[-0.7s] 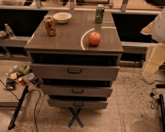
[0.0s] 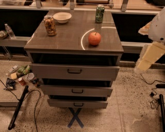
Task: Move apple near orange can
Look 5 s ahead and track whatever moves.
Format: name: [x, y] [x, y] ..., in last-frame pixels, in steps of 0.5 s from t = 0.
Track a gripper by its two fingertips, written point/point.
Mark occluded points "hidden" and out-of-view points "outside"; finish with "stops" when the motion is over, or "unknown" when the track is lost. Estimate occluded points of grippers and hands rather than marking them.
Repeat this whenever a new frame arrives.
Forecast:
red apple: [95, 39] [95, 39] [95, 39] [95, 39] [95, 39] [95, 39] [93, 38] [89, 37] [73, 34] [59, 30] [53, 29]
robot gripper: [137, 71]/[139, 32] [121, 63]/[129, 35] [104, 55]/[119, 38] [99, 52]/[114, 35] [94, 49]/[109, 31] [87, 47]/[101, 31] [85, 43]/[93, 32] [82, 39]/[86, 32] [67, 35]/[71, 29] [53, 31]/[57, 25] [46, 30]/[51, 24]

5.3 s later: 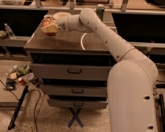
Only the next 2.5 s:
red apple: [48, 28] [52, 29] [54, 30] [57, 31] stops
robot gripper: [42, 29]/[47, 23] [45, 29]/[50, 24] [47, 30]/[52, 25] [49, 30]/[54, 25] [56, 30]/[61, 26] [62, 30]/[66, 26]

